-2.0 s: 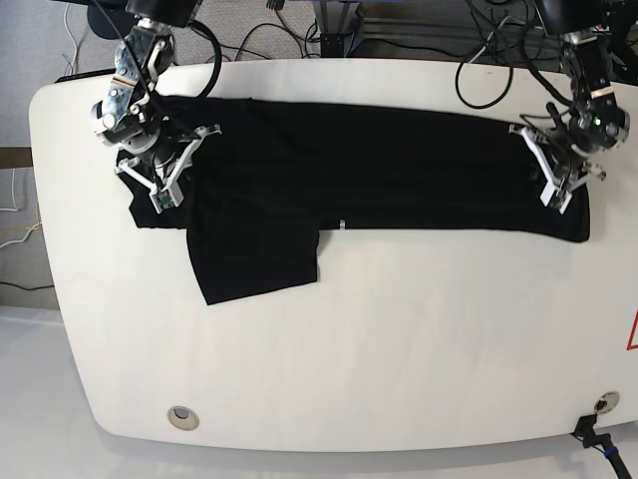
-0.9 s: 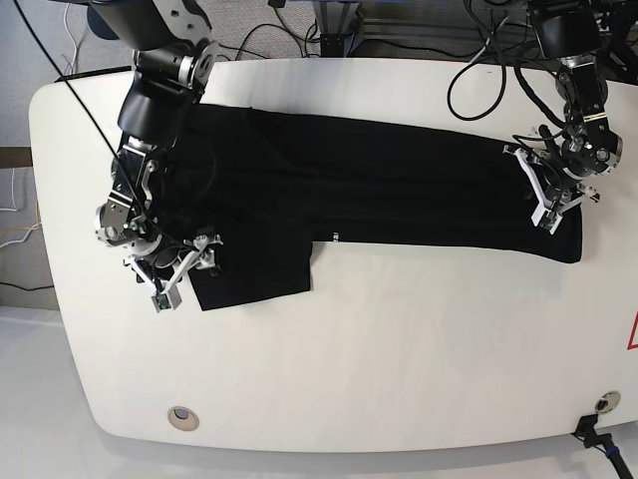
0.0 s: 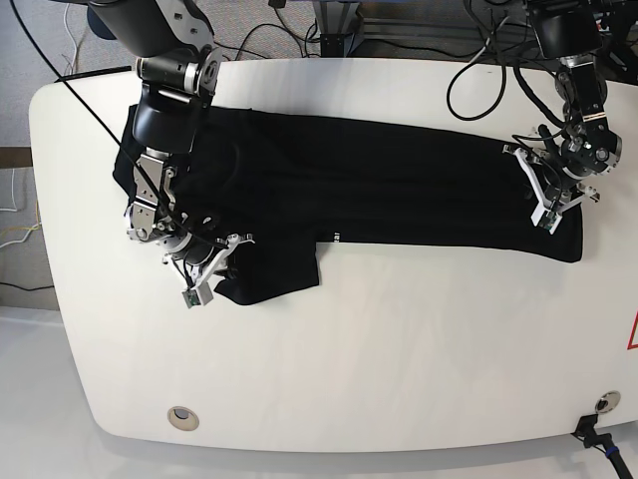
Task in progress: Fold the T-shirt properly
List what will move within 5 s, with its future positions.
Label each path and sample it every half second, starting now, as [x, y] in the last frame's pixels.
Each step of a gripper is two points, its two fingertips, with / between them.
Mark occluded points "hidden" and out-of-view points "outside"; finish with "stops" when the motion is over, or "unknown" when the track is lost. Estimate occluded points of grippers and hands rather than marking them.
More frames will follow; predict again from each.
black printed T-shirt: [330, 191] [336, 184] [339, 181] [339, 180] [340, 179] [340, 181] [341, 184] [337, 186] [316, 186] [295, 186] [289, 184]
robot's left gripper: [525, 198]/[521, 196] [525, 198]/[521, 195] [525, 198]/[520, 196] [525, 199]/[520, 196] [549, 205]/[544, 203] [630, 197]/[587, 194] [590, 202]/[551, 200] [559, 216]/[544, 214] [533, 234]/[530, 232] [394, 215]/[390, 212] [384, 225]/[345, 190]
robot's right gripper: [240, 276]/[238, 276] [214, 250]/[212, 251] [259, 147]/[254, 150] [271, 179]/[245, 197] [244, 176]/[244, 177] [251, 179]/[247, 181] stops

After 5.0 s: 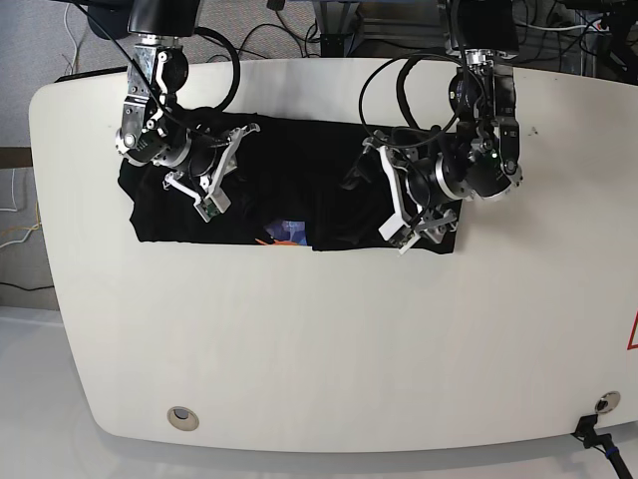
black printed T-shirt: [289, 184] [289, 186] [272, 181] [275, 181] [278, 181] [280, 185] [303, 188] [301, 189] [299, 185] stops
robot's left gripper: [384, 225]/[345, 190] [452, 242]/[412, 209] [423, 213]/[400, 196] [437, 209]/[414, 193] [440, 209]/[418, 192] [440, 209]/[418, 192] [425, 206]/[403, 189] [374, 195]/[354, 176] [370, 205]/[349, 183] [432, 253]/[407, 227] [342, 170]/[324, 140]
robot's right gripper: [247, 181]/[243, 183] [247, 184]/[243, 186] [219, 230]/[211, 234] [120, 199]/[85, 194] [160, 203]/[129, 196] [150, 201]/[146, 200] [257, 214]/[251, 216] [320, 216]/[314, 219] [358, 197]/[334, 214] [348, 234]/[314, 255] [305, 258]/[280, 270]

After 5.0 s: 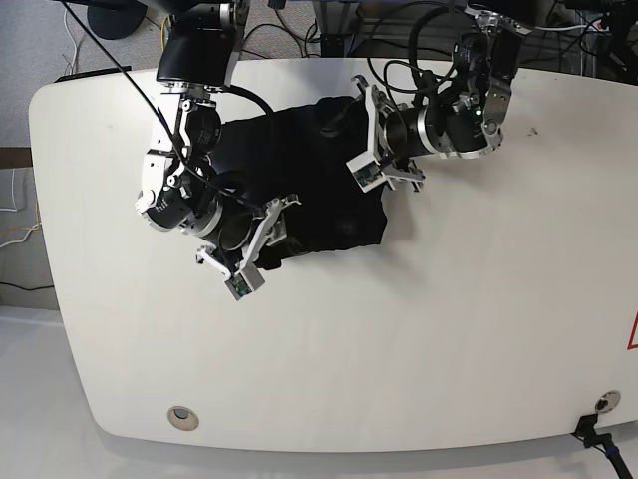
black printed T-shirt: [299, 182] [292, 180] [327, 186] stops
robot's left gripper: [342, 170]/[324, 140] [348, 168]/[330, 143] [387, 249]/[369, 226] [407, 225]/[386, 199] [397, 202]/[376, 179] [413, 221]/[392, 199] [498, 225]/[470, 204] [532, 102]/[502, 89] [487, 10]/[461, 1] outside [440, 11]/[417, 6]
robot's right gripper: [305, 258]/[280, 270] [268, 230]/[265, 231] [304, 185]/[300, 186] [310, 252]/[307, 253] [289, 231]/[286, 231] [286, 228]/[283, 230] [239, 219]/[235, 220] [208, 87]/[204, 88] outside [262, 4]/[259, 4] [256, 6]/[253, 5]

